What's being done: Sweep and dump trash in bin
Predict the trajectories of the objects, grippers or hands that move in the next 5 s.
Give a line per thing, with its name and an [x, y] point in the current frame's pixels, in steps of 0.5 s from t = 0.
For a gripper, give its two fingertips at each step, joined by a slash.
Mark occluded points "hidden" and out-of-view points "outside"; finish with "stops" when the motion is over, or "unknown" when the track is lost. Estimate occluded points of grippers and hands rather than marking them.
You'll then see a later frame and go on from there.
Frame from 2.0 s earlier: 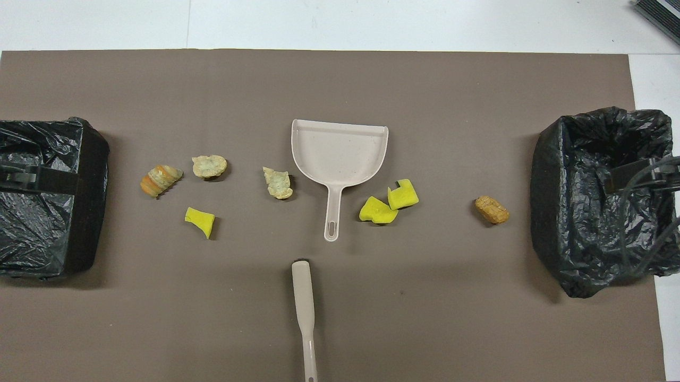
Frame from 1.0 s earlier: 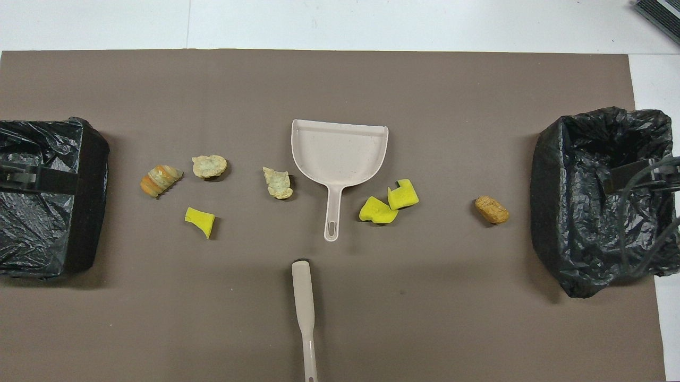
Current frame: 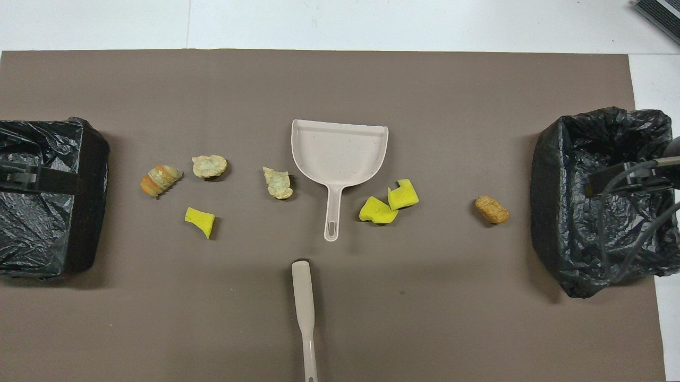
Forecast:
beige dustpan: [338, 164] [338, 164] [338, 164] [338, 164] [338, 164] [338, 164] [338, 164] [342, 159] [353, 142] [368, 128] [385, 121]
robot's left gripper: [72, 185]/[7, 181] [72, 185]/[7, 181] [72, 185]/[7, 181] [72, 185]/[7, 181] [73, 186]/[8, 181] [72, 186]/[8, 182] [74, 186]/[9, 182] [81, 196]/[18, 191] [106, 208]/[46, 204] [235, 240]/[185, 240] [285, 279]/[240, 281]
robot's right gripper: [645, 184]/[588, 189] [589, 172]/[535, 178] [509, 162]/[459, 163] [419, 164]/[374, 164] [368, 184]/[324, 182] [353, 190]/[312, 187] [351, 208]/[316, 208] [339, 211]/[326, 211] [348, 196]/[334, 196] [407, 172]/[393, 177] [443, 160]/[432, 169]

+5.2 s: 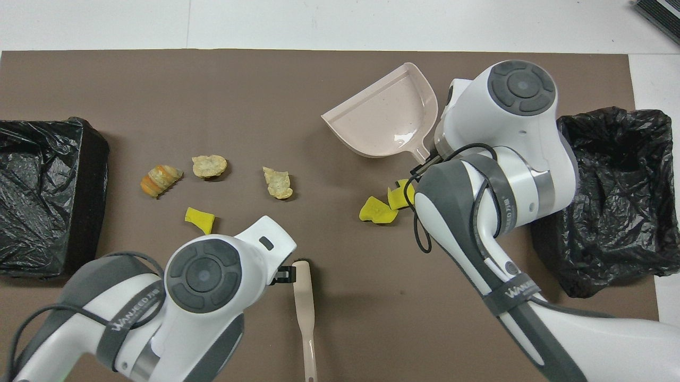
beige dustpan: [391, 120] [412, 123] [404, 144] [391, 175] [380, 180] [361, 201] [348, 203] stops
beige hand brush: [306, 322] [306, 322] [306, 322] [308, 323] [311, 322] [258, 292] [204, 248] [130, 198] [120, 182] [151, 187] [198, 196]
striped croissant piece: [160, 180] [160, 180] [160, 180] [160, 180] [160, 180] [160, 180] [160, 180] [160, 180] [160, 180] [178, 174] [219, 172]
pale oval bread piece: [209, 167] [209, 167] [209, 167] [209, 167] [209, 167] [209, 167] [209, 167] [209, 167] [209, 167] [211, 166] [240, 164]
yellow sponge wedge: [201, 221] [201, 221] [201, 221] [201, 221] [201, 221] [201, 221] [201, 221] [201, 221] [201, 221] [201, 221] [223, 226]
robot's left gripper: [294, 290]/[250, 291] [320, 327]/[279, 330] [330, 350]/[289, 351] [319, 352]/[305, 352] [312, 350]/[300, 351] [263, 316]/[250, 316] [173, 250]/[160, 252] [124, 214]/[110, 216] [128, 207]/[115, 208] [154, 215]/[142, 216] [216, 218]/[205, 220]
robot's right gripper: [456, 155]/[447, 165] [469, 157]/[462, 169] [465, 159]/[462, 173] [445, 169]/[445, 183] [423, 176]/[423, 190] [410, 185]/[411, 198] [397, 189]/[398, 202] stops

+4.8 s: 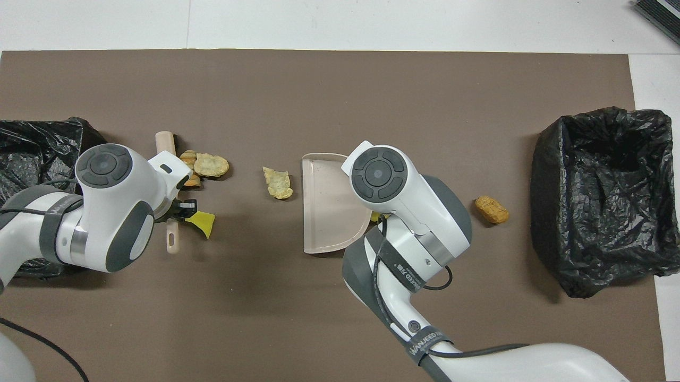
beige hand brush: [169, 191] [227, 201] [216, 196] [200, 228] [233, 240] [256, 228] [214, 199] [224, 197] [266, 213] [295, 220] [277, 225]
striped croissant piece: [189, 170] [249, 174] [259, 176] [259, 176] [259, 176] [263, 174] [260, 175] [260, 175] [289, 182] [321, 196] [323, 197]
pale oval bread piece: [211, 166] [269, 163] [281, 163] [282, 163] [282, 163] [283, 163] [283, 163] [283, 163] [306, 170] [339, 183] [345, 185]
pale angular bread piece: [277, 184] [286, 184] [289, 186] [289, 186] [289, 186] [289, 186] [289, 186] [289, 186] [314, 193] [346, 206] [352, 209]
yellow sponge wedge: [201, 221] [245, 232] [252, 232] [252, 231] [254, 230] [275, 230] [275, 231] [275, 231] hidden hidden hidden
robot's left gripper: [181, 215]/[170, 216] [240, 225]/[229, 226] [226, 222]/[214, 222] [210, 257]/[198, 260] [255, 259]/[244, 262] [268, 250]/[257, 252] [221, 224]/[209, 226] [232, 222]/[221, 223] [272, 236]/[261, 236] [301, 248]/[290, 246] [288, 247]/[277, 249]

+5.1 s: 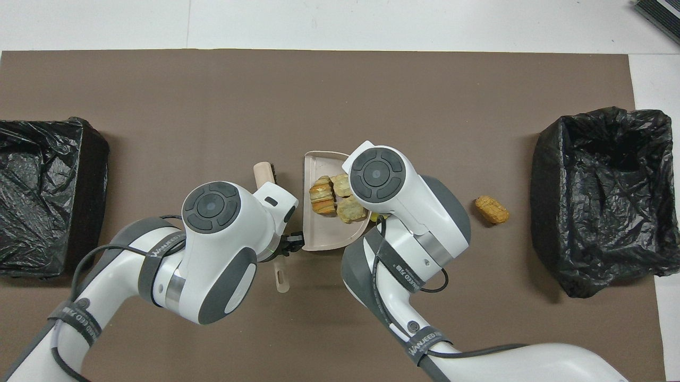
beige dustpan: [347, 201] [347, 201] [347, 201] [347, 201] [347, 201] [347, 201] [348, 199] [344, 195] [367, 171] [416, 143] [492, 137]
beige hand brush: [272, 226] [249, 272] [260, 276] [275, 246] [299, 243] [311, 247] [299, 253] [282, 255] [265, 260] [287, 278] [316, 299]
striped croissant piece: [322, 196] [322, 196] [322, 196] [322, 196] [326, 194] [327, 197] [323, 202] [319, 198] [342, 176] [389, 148] [460, 144]
pale oval bread piece: [345, 185] [345, 185] [345, 185] [345, 185] [346, 184] [347, 183] [347, 181] [345, 175] [369, 151] [418, 123] [490, 116]
pale angular bread piece: [352, 209] [352, 209] [352, 209] [352, 209] [354, 207] [355, 207] [354, 206] [353, 198] [378, 175] [427, 150] [500, 144]
yellow sponge wedge: hidden [273, 237] [276, 234] [294, 219] [314, 214] [330, 220] [322, 225] [317, 227] [340, 208] [389, 181] [462, 178]
robot's left gripper: [285, 249]/[274, 251] [261, 289]/[250, 294] [278, 304]/[267, 309] [292, 266]/[281, 270] [311, 265]/[300, 266] [323, 270]/[312, 271] [310, 275]/[299, 277] [293, 279]/[281, 281] [272, 284]/[259, 286] [300, 303]/[288, 306] [330, 327]/[318, 329]
robot's right gripper: [398, 190]/[398, 204] [398, 190]/[398, 204] [398, 190]/[398, 204] [398, 190]/[398, 204] [398, 190]/[398, 204] [398, 190]/[398, 204] [398, 190]/[398, 204] [398, 184]/[399, 198] [424, 162]/[424, 176] [481, 135]/[481, 149] [557, 127]/[557, 142]

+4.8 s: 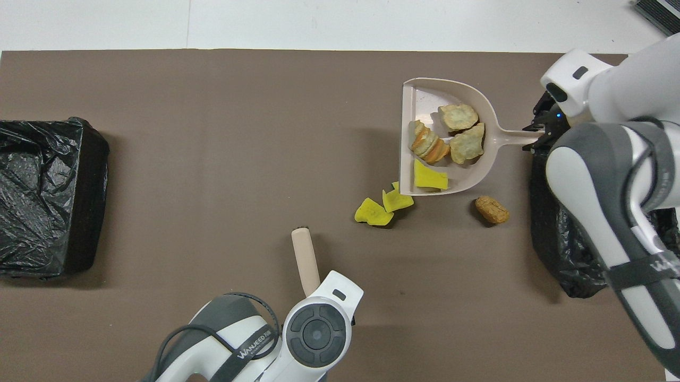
beige dustpan: [458, 137] [559, 138] [635, 162] [669, 177] [670, 187] [675, 201] hidden [679, 197] [615, 195] [547, 180] [474, 166]
beige hand brush: [313, 294] [321, 309] stops
striped croissant piece: [428, 143] [524, 144] [603, 170] [644, 185] [636, 193] [595, 204] [580, 209] [580, 209] hidden [580, 209] hidden
pale oval bread piece: [458, 117] [554, 116] [633, 138] [668, 153] [656, 162] [618, 160] [606, 158] [606, 158] hidden [606, 158] hidden
pale angular bread piece: [467, 144] [565, 144] [649, 166] hidden [668, 189] [651, 209] [640, 206] [640, 206] hidden hidden hidden
yellow sponge wedge: [429, 177] [527, 180] [610, 205] [650, 218] [650, 223] [643, 237] [644, 238] [644, 238] [644, 238] hidden hidden
robot's left gripper: [325, 319]/[313, 322] [330, 334]/[318, 335] [331, 335]/[319, 337] [334, 308]/[295, 318] [290, 250]/[251, 265] [242, 227]/[199, 242] [179, 223]/[132, 234] [134, 223]/[86, 232] [118, 214]/[68, 223] [77, 208]/[16, 216] [43, 219]/outside
robot's right gripper: [526, 129]/[526, 145] [628, 126]/[629, 143] outside outside outside outside outside outside outside [626, 196]/[621, 212] [528, 206]/[516, 216]

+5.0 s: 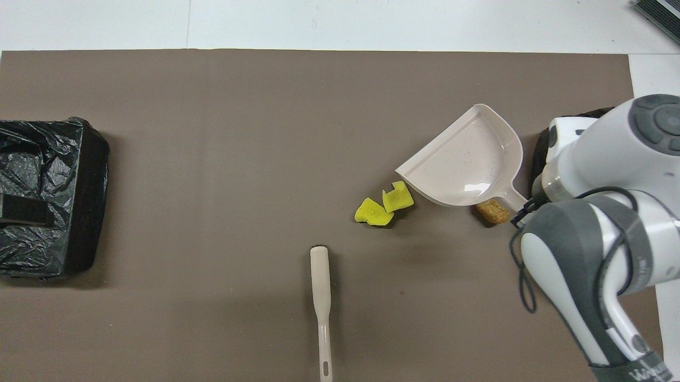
beige dustpan: [474, 166] [400, 160] [348, 156] [320, 149] stops
robot's left gripper: [43, 219]/outside [79, 190]/[15, 194] [80, 187]/[16, 190] [79, 187]/[15, 191] [80, 187]/[15, 191] [80, 188]/[16, 192] [80, 188]/[16, 192] [80, 188]/[16, 192] [80, 188]/[16, 192] [85, 187]/[22, 191] [146, 148]/[90, 154]
robot's right gripper: [528, 206]/[516, 216] [438, 207]/[425, 213] [365, 206]/[351, 209] [324, 192]/[311, 193] [332, 185]/[300, 187] [344, 201]/[300, 206] [370, 252]/[324, 260] [368, 324]/[324, 333] [354, 343]/[317, 348] [336, 340]/[316, 342] [329, 342]/[318, 342]

